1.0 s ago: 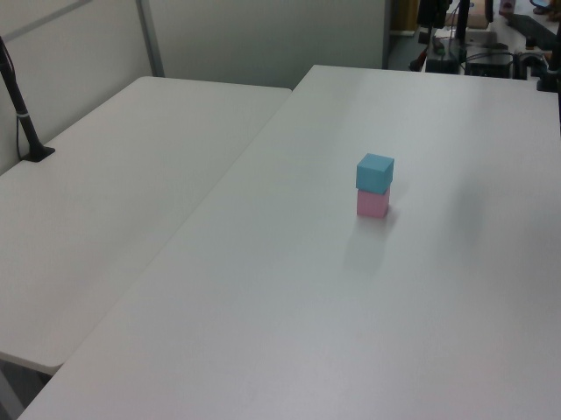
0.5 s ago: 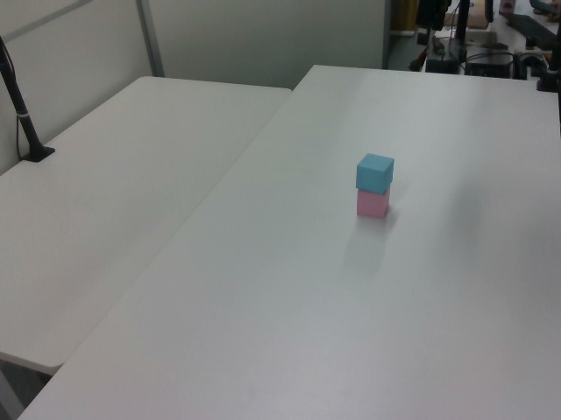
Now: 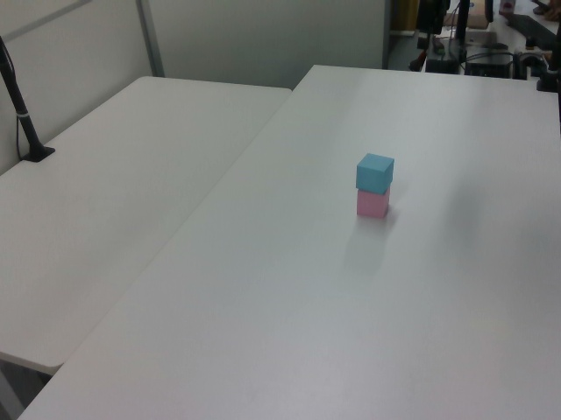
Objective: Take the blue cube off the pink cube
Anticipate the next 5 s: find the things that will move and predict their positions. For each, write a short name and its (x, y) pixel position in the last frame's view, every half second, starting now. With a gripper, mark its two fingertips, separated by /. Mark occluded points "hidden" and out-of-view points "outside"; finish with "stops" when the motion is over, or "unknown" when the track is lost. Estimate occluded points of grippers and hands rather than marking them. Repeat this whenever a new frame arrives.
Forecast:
blue cube: (375, 173) (375, 173) (375, 173) (375, 173) (375, 172) (376, 166) (428, 149) (452, 172) (435, 201) (434, 212) (434, 213)
gripper: (436, 36)/(423, 50) (421, 73)/(410, 89) (401, 123)/(388, 140) (389, 145)/(373, 163) (384, 161)/(371, 179) (383, 158)/(374, 171) (436, 142)/(431, 156) (459, 166)/(457, 181) (439, 194)/(438, 209) (436, 199)/(434, 223) (428, 162)/(421, 187)

